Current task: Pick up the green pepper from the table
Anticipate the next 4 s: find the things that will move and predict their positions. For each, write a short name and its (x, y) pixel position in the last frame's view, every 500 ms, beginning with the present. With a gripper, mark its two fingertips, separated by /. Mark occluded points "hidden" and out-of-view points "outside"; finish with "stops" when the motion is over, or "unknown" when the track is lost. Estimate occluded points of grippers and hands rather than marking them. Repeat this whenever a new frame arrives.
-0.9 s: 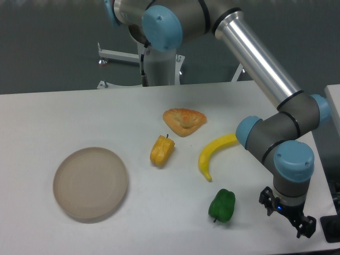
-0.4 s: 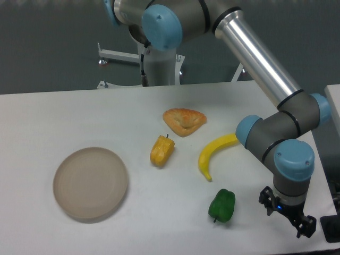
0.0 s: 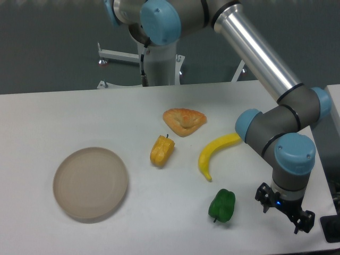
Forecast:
green bell pepper: (222, 206) (222, 206) (222, 206) (222, 206) (222, 206) (222, 206) (226, 206) (231, 207) (260, 191)
gripper: (296, 231)/(267, 211) (290, 207)/(258, 195) (271, 192)/(240, 186) (248, 197)/(218, 189) (244, 201)/(215, 193) (243, 202)/(215, 194) (238, 207)/(216, 200) (236, 205)/(225, 201) (270, 191)/(258, 186)

